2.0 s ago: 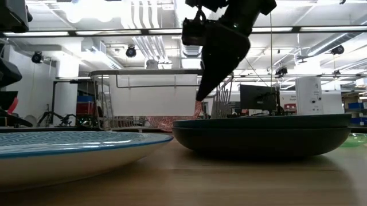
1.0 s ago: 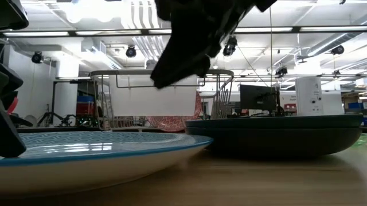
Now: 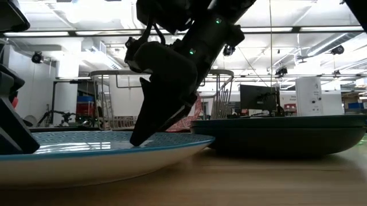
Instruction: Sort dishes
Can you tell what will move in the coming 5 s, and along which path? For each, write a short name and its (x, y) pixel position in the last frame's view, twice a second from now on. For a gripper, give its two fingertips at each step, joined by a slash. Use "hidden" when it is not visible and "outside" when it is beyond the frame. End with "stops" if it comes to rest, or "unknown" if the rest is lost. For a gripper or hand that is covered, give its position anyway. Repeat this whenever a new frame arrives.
blue patterned plate: (88, 157) (84, 157) (66, 154) (66, 153) (68, 153) (69, 153) (67, 151) (58, 152) (56, 145) (53, 134) (57, 127)
robot's left gripper: (33, 172)/(17, 185) (43, 163)/(32, 172) (29, 121)/(15, 126) outside outside outside outside outside outside outside outside
robot's right gripper: (133, 145)/(140, 145) (132, 136)/(132, 136) (145, 129)/(146, 129) (152, 122)/(157, 124) (142, 130)/(150, 136) (138, 133)/(148, 140) (139, 127)/(148, 132) (141, 122)/(148, 126) (147, 121)/(154, 123) (132, 113)/(142, 124) (109, 98)/(116, 115)

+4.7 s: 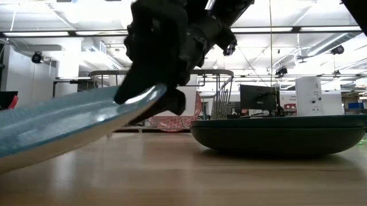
blue patterned plate: (52, 129) (60, 126) (64, 85) (95, 20) (187, 0) (172, 0) hidden hidden hidden hidden hidden
robot's right gripper: (117, 102)/(128, 122) (110, 102)/(112, 106) (123, 64)/(124, 66) (148, 10)/(148, 11) outside outside outside outside outside outside (193, 25)/(193, 25)

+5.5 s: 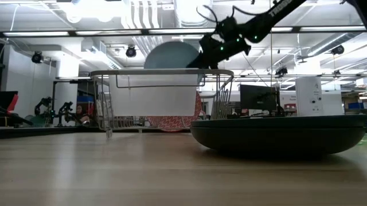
blue patterned plate: (173, 70) (175, 75) (176, 80) (178, 92) (177, 101) (173, 104) stops
robot's left gripper: outside outside outside outside outside outside outside outside outside outside (151, 12)/(151, 12)
robot's right gripper: (187, 67)/(187, 67) (188, 72)/(188, 73) (189, 76)/(189, 76) (189, 88)/(190, 88) (189, 95)/(190, 95) (190, 89)/(192, 90) (208, 66)/(209, 68) (226, 46)/(225, 48) (250, 58)/(248, 62) (264, 60)/(258, 67) (257, 108)/(253, 111)

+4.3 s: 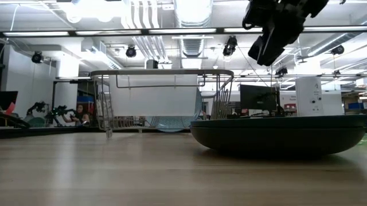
dark green plate: (279, 132) (279, 132) (279, 132) (279, 132) (279, 132) (290, 128) (295, 91) (263, 22) (211, 19) (194, 46) (175, 68)
dark green plate: (278, 142) (278, 142) (278, 142) (278, 142) (278, 142) (292, 142) (304, 142) stops
robot's left gripper: outside (154, 9)/(154, 9) (150, 15)/(150, 15) (148, 18)/(148, 18) (148, 18)/(148, 18) (148, 18)/(148, 18) (148, 17)/(148, 17) (146, 18)/(146, 18) (138, 26)/(138, 26) (116, 40)/(116, 40) (107, 41)/(107, 41)
robot's right gripper: (265, 58)/(260, 64) (254, 93)/(250, 97) (255, 123)/(252, 124) (257, 119)/(254, 121) (262, 125)/(259, 126) (263, 121)/(263, 121) (257, 98)/(257, 98) (247, 35)/(247, 35) (229, 0)/(229, 0) (216, 35)/(216, 35) (197, 53)/(197, 53)

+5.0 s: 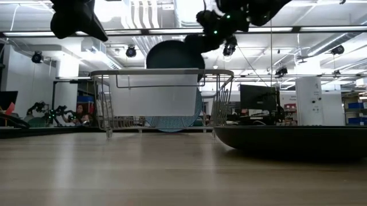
dark green plate: (175, 68) (173, 77) (170, 86) (169, 89) (168, 88) (169, 86) (170, 85) (170, 84) (169, 88) (167, 91) (168, 92)
robot's left gripper: (107, 41)/(107, 41) (106, 41)/(106, 41) (107, 39)/(107, 39) (108, 38)/(108, 38) (108, 38)/(108, 38) (108, 37)/(108, 37) (114, 25)/(114, 25) (122, 1)/(122, 1) stops
robot's right gripper: (197, 53)/(197, 53) (194, 63)/(194, 63) (192, 73)/(192, 73) (190, 76)/(190, 76) (186, 70)/(186, 70) (188, 67)/(188, 67) (186, 61)/(186, 61) (184, 60)/(184, 60) (183, 65)/(183, 65) (184, 71)/(185, 71) (184, 74)/(187, 70)

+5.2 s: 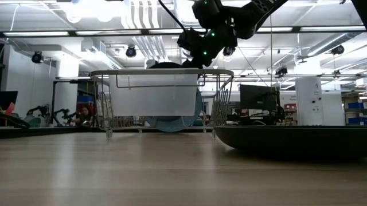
dark green plate: (168, 92) (171, 93) (175, 98) (179, 94) (179, 95) (177, 95) (174, 96) (170, 101) stops
robot's left gripper: (123, 1)/(123, 1) (123, 1)/(123, 1) (123, 1)/(123, 1) (123, 2)/(123, 2) (123, 2)/(123, 2) (124, 1)/(124, 1) (124, 1)/(124, 1) (123, 4)/(123, 4) (118, 23)/(118, 23) (114, 34)/(114, 34) (115, 32)/(115, 32)
robot's right gripper: (186, 74)/(191, 68) (191, 79)/(197, 71) (193, 80)/(201, 69) (183, 68)/(192, 60) (182, 70)/(191, 63) (176, 69)/(186, 70) (171, 58)/(178, 61) (185, 58)/(188, 59) (197, 56)/(197, 60) (180, 86)/(185, 86) (176, 90)/(179, 90)

